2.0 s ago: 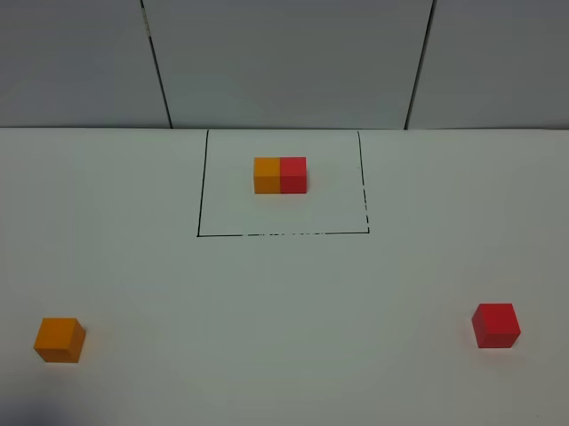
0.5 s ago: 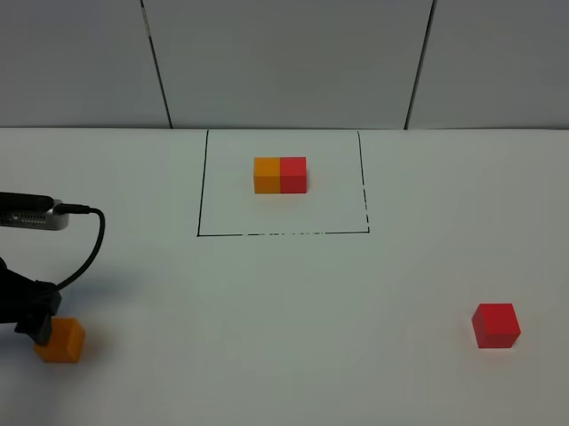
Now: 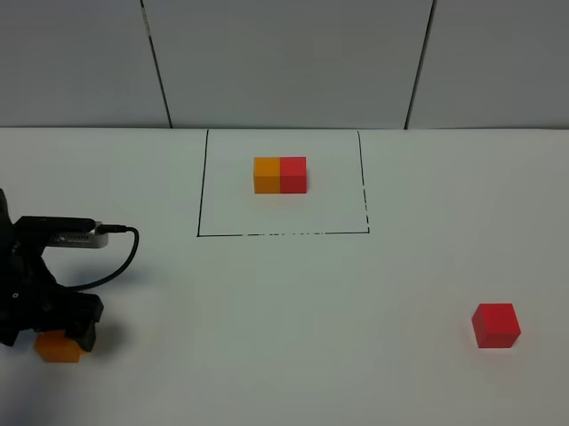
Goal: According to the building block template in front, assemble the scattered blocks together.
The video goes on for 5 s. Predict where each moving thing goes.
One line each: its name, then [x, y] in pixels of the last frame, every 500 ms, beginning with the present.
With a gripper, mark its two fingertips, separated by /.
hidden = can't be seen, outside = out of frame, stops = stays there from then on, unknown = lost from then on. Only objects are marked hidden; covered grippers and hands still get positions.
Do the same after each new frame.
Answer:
orange cube: [60, 340] [60, 340] [60, 340] [63, 344] [72, 325] [100, 231] [194, 227] [264, 269] [281, 287] [288, 291] [291, 293]
left gripper: [8, 344]/[88, 350] [17, 342]/[94, 347] [21, 353]/[94, 358] [33, 355]/[90, 357] [53, 332]/[92, 335] [98, 227]/[113, 242] [194, 222]/[198, 243] [265, 263]/[261, 294] [282, 280]/[272, 311] [288, 283]/[277, 315] [291, 285]/[281, 318]

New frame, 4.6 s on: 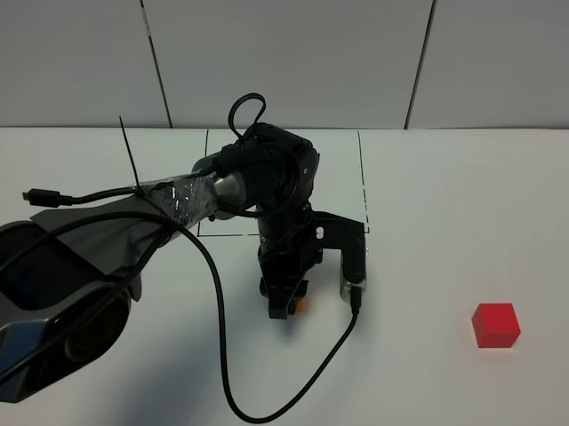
left gripper: [290, 284]/[278, 316] [291, 286]/[281, 318] [291, 288]/[282, 321] [288, 282]/[281, 326] [289, 250]/[292, 299] outside outside outside outside outside outside

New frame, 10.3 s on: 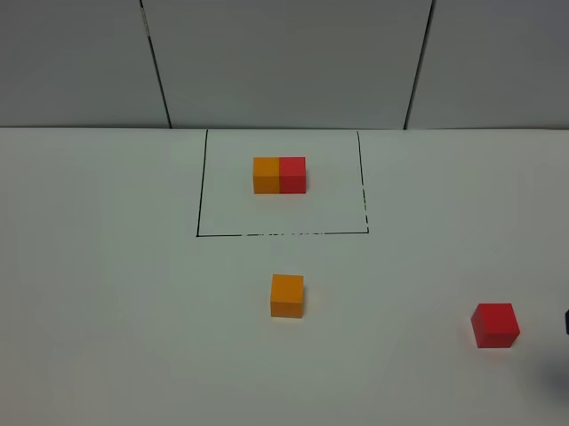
red cube: [495, 326] [495, 326] [495, 326] [495, 326] [495, 326] [495, 326] [491, 322] [482, 314] [473, 305] [449, 300] [399, 302]
right gripper: [567, 332]/[567, 328] [497, 326]/[567, 322] [456, 319]/[542, 313] [451, 331]/[536, 326] [451, 339]/[534, 333] [453, 349]/[534, 341] [454, 348]/[526, 337] [459, 345]/[508, 323] [463, 341]/[490, 308] [450, 338]/[460, 299] [407, 337]/[406, 297]

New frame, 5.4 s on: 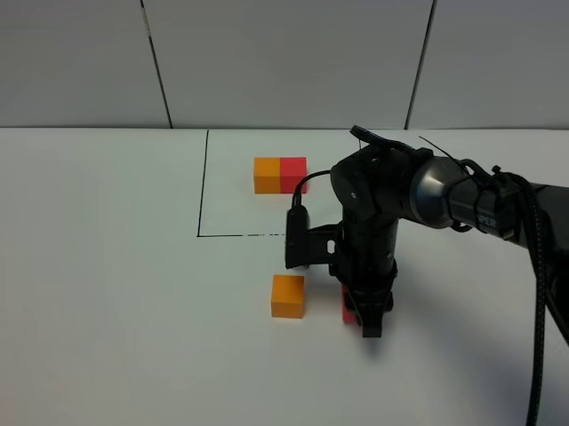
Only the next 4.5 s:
red cube: [359, 303] [345, 300] [335, 302] [333, 303] [333, 303] [331, 300] [325, 296] [318, 302] stops
right gripper: [372, 335]/[363, 296] [357, 336]/[349, 295] [342, 342]/[339, 298] [338, 343]/[336, 300] [339, 343]/[336, 299] [339, 339]/[334, 296] [333, 333]/[329, 292] [325, 337]/[322, 296] [327, 338]/[321, 296] [318, 344]/[317, 287]

